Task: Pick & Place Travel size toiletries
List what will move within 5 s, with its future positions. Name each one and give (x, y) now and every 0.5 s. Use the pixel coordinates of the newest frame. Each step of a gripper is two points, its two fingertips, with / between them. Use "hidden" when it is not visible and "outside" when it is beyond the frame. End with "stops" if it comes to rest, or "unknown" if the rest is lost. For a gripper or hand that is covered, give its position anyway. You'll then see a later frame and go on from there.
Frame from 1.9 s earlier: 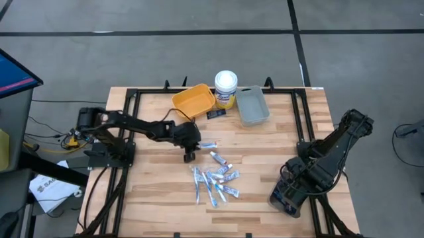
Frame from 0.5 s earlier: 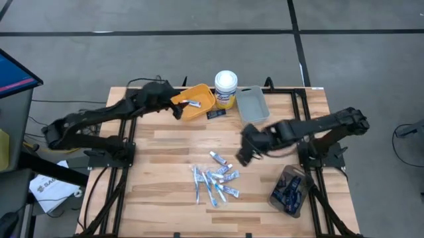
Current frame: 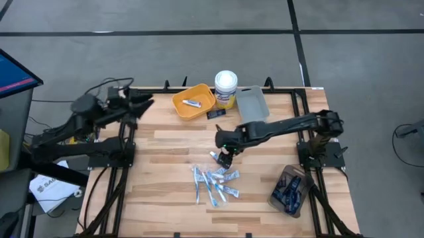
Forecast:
small toothpaste tube: (218, 158) (218, 158) (218, 158) (216, 154) (202, 127) (202, 90) (194, 93) (189, 100) (185, 107) (184, 110) (184, 110)
robot's left gripper: (154, 96)/(154, 100) (144, 117)/(144, 117) (156, 129)/(156, 129) (165, 137)/(165, 137) (167, 139)/(167, 139) (168, 137)/(168, 137) (169, 138)/(169, 138) (169, 138)/(169, 138) (166, 133)/(166, 133) (173, 137)/(172, 138) (207, 157)/(202, 167)
robot's right gripper: (221, 158)/(227, 148) (219, 163)/(224, 153) (221, 164)/(226, 155) (224, 159)/(226, 157) (207, 132)/(207, 132) (205, 97)/(205, 97) (197, 98)/(197, 98) (192, 103)/(195, 100) (195, 104)/(200, 97) (237, 113)/(240, 105) (247, 134)/(250, 124)

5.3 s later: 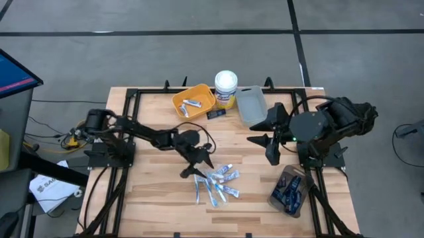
wrapped blue toothbrush: (217, 186) (218, 183) (220, 180) (221, 170) (222, 155) (222, 139) (223, 136) (231, 122) (253, 104) stops
robot's left gripper: (213, 169)/(207, 178) (214, 172)/(208, 180) (213, 172)/(211, 175) (216, 162)/(215, 164) (213, 133)/(212, 136) (212, 134)/(212, 137) (212, 134)/(212, 137) (212, 129)/(211, 136) (203, 116)/(204, 128) (200, 114)/(201, 125) (199, 121)/(200, 134)
robot's right gripper: (248, 138)/(251, 129) (249, 141)/(251, 132) (249, 141)/(251, 134) (250, 142)/(252, 135) (249, 135)/(253, 125) (226, 141)/(229, 127) (228, 140)/(229, 131) (237, 125)/(237, 125) (269, 98)/(269, 98) (252, 103)/(253, 103) (248, 105)/(253, 102)

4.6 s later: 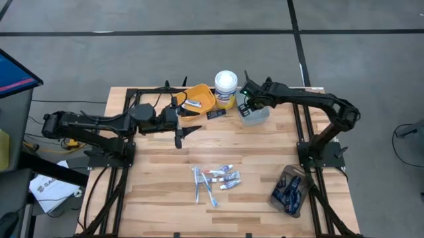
wrapped blue toothbrush: (197, 184) (197, 184) (197, 184) (197, 184) (197, 184) (197, 183) (197, 179) (199, 165) (205, 126) (208, 119) (210, 119)
robot's left gripper: (199, 114)/(201, 125) (198, 127)/(198, 140) (194, 159)/(191, 169) (194, 186)/(185, 194) (202, 190)/(193, 197) (200, 190)/(193, 195) (198, 190)/(197, 191) (203, 171)/(202, 173) (205, 122)/(205, 123) (211, 118)/(211, 118) (216, 116)/(216, 117)
robot's right gripper: (252, 104)/(252, 104) (247, 104)/(255, 100) (247, 103)/(256, 97) (246, 108)/(255, 101) (247, 109)/(255, 102) (247, 110)/(255, 102) (247, 109)/(255, 102) (241, 112)/(248, 104) (220, 121)/(222, 109) (217, 119)/(218, 106) (216, 119)/(218, 105)

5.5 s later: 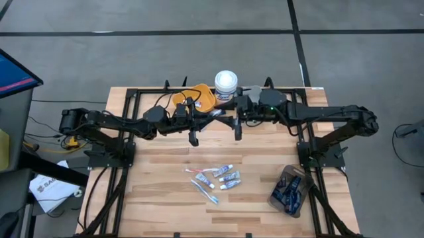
wrapped blue toothbrush: (211, 118) (211, 118) (215, 112) (228, 110) (241, 107) (251, 105) stops
wrapped red toothbrush: (202, 170) (202, 170) (202, 170) (202, 170) (202, 170) (202, 170) (202, 170) (202, 170) (202, 170) (202, 168) (202, 161)
robot's left gripper: (215, 116)/(216, 117) (215, 116)/(216, 117) (216, 116)/(218, 127) (214, 112)/(218, 125) (214, 113)/(218, 125) (214, 113)/(217, 126) (202, 143)/(200, 156) (198, 159)/(195, 171) (192, 162)/(190, 174) (192, 164)/(190, 173) (190, 165)/(190, 166)
robot's right gripper: (213, 116)/(214, 108) (213, 112)/(213, 111) (219, 101)/(219, 100) (247, 88)/(248, 88) (254, 93)/(254, 92) (250, 99)/(256, 95) (254, 91)/(264, 84) (256, 91)/(266, 85) (255, 92)/(265, 86) (255, 92)/(265, 86) (252, 96)/(262, 89)

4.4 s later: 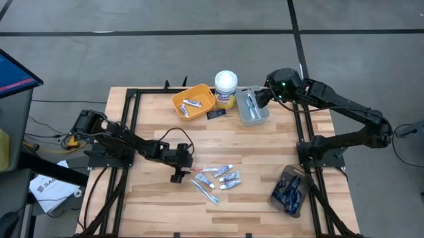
wrapped red toothbrush: (202, 170) (202, 162) (205, 134) (204, 106) (212, 101) (214, 100) (214, 100) (240, 92) (251, 95) (252, 103) (254, 106)
robot's left gripper: (192, 163)/(190, 173) (191, 167)/(191, 167) (196, 143)/(196, 144) (195, 116)/(195, 117) (206, 118)/(206, 119) (206, 118)/(207, 118) (206, 116)/(207, 119) (204, 111)/(208, 123) (204, 112)/(208, 124) (203, 115)/(208, 126) (204, 130)/(205, 142)
robot's right gripper: (255, 92)/(265, 86) (254, 93)/(264, 87) (240, 103)/(247, 94) (219, 104)/(224, 95) (201, 112)/(204, 101) (200, 109)/(201, 105) (203, 103)/(203, 103) (233, 84)/(233, 84) (253, 90)/(253, 90) (254, 97)/(256, 96) (251, 98)/(258, 93)

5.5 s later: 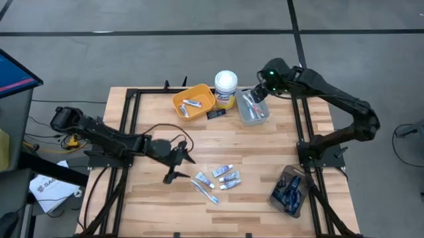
wrapped blue toothbrush: (205, 192) (205, 192) (205, 191) (206, 187) (209, 161) (211, 139) (213, 120) (214, 101) (216, 89) (233, 71) (248, 81)
robot's left gripper: (195, 164)/(190, 177) (196, 175)/(192, 188) (195, 179)/(193, 186) (193, 182)/(193, 183) (195, 167)/(195, 168) (180, 115)/(180, 116) (190, 111)/(190, 112) (205, 113)/(205, 113) (204, 111)/(205, 113) (207, 114)/(210, 125) (206, 114)/(210, 125)
robot's right gripper: (255, 90)/(263, 85) (258, 88)/(265, 83) (258, 88)/(265, 83) (257, 89)/(264, 85) (249, 95)/(254, 91) (228, 91)/(231, 85) (205, 104)/(207, 93) (204, 105)/(205, 94) (204, 100)/(204, 100) (224, 76)/(224, 76) (245, 88)/(245, 88)

